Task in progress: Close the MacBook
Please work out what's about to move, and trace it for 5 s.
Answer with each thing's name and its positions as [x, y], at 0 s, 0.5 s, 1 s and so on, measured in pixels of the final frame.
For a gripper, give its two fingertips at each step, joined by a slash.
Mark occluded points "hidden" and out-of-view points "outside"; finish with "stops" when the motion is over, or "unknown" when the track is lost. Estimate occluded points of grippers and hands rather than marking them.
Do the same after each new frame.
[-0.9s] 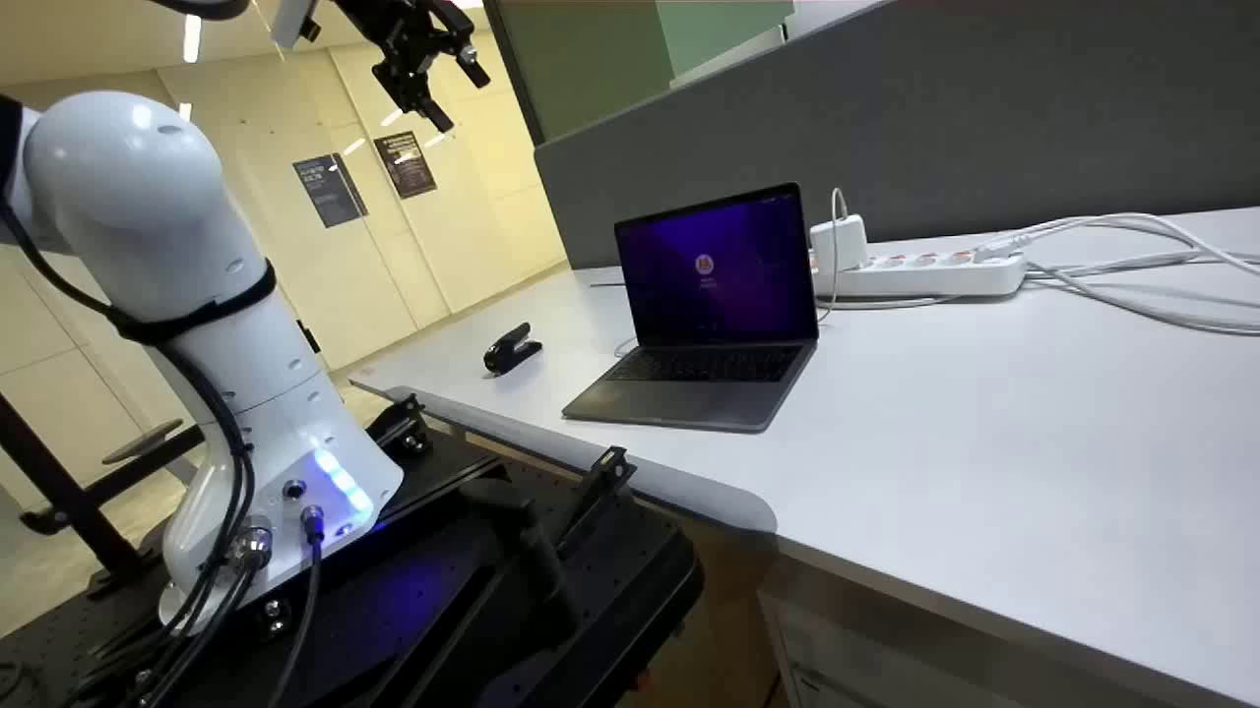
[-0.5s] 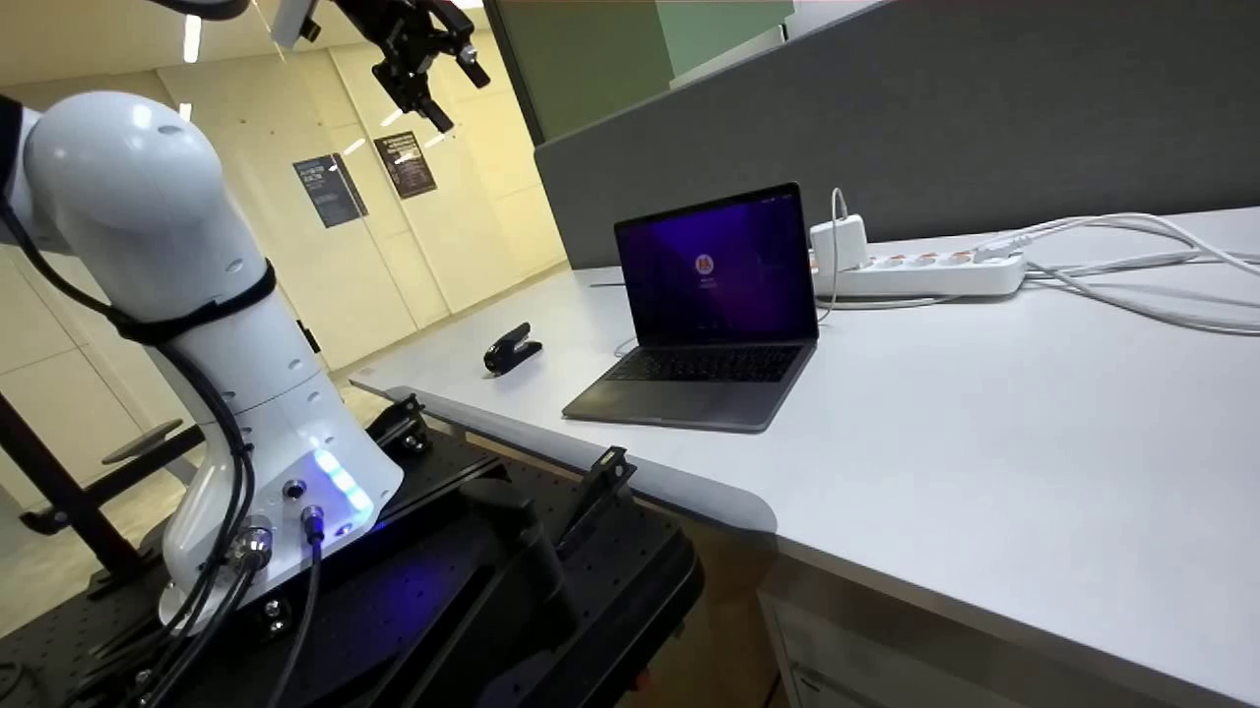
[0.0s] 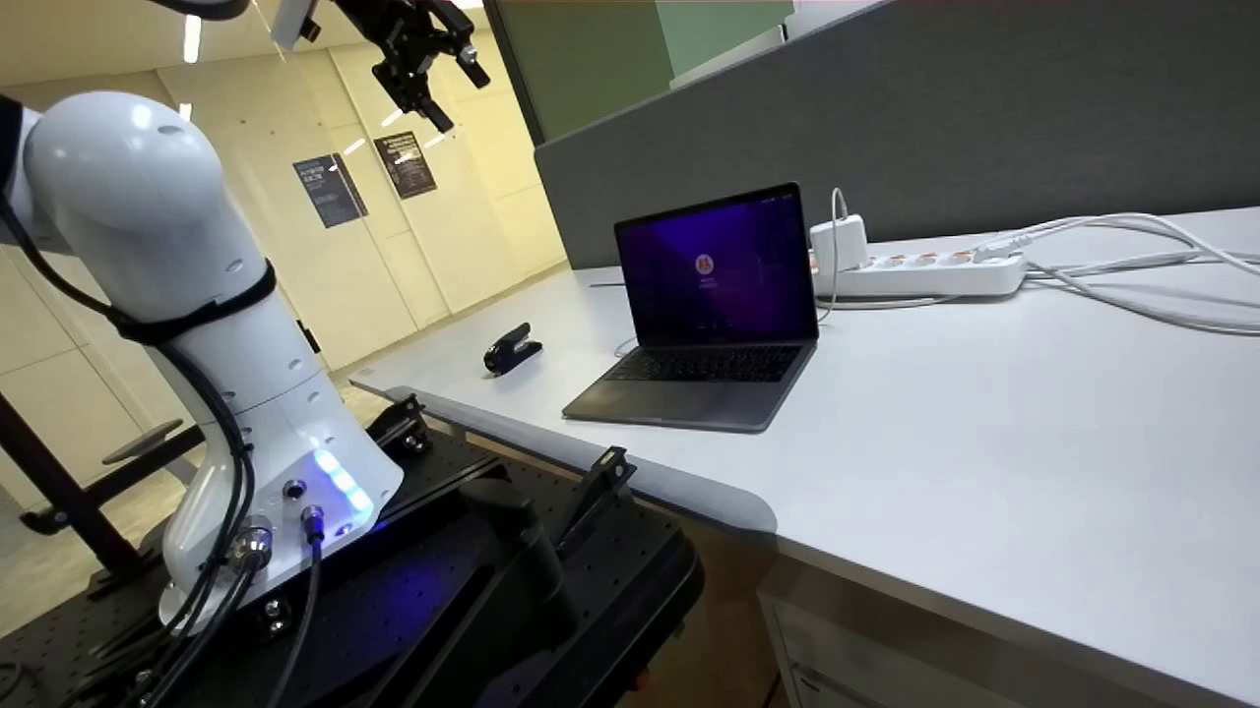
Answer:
gripper: [485, 85]/[451, 127] [493, 81]/[459, 122] [552, 84]/[506, 120] [598, 80]/[535, 108] [607, 76]/[543, 104] [666, 91]/[602, 120] [711, 106]/[651, 131] [734, 125]/[675, 148] [746, 156]/[688, 175] [746, 177]/[689, 193] [740, 188]/[685, 202]

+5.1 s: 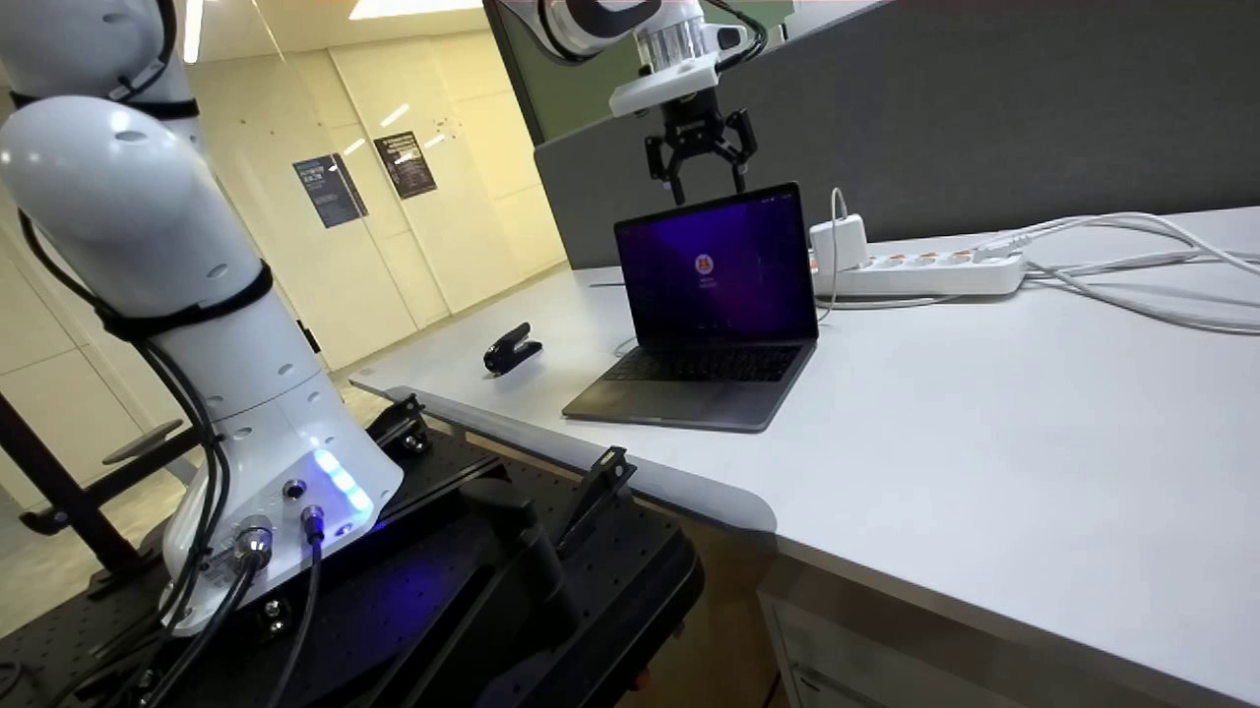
grey MacBook laptop: [703, 313] [703, 313] [701, 314] [696, 324] [694, 345] [692, 367] [690, 379] stops
gripper: [738, 191]/[683, 204] [736, 202]/[682, 212] [729, 205]/[677, 215] [705, 223]/[652, 232] [694, 263]/[641, 270] [685, 305]/[632, 306] [686, 345]/[631, 343] [695, 370]/[640, 367] [698, 399]/[643, 394] [702, 414]/[647, 407] [711, 381]/[657, 377]

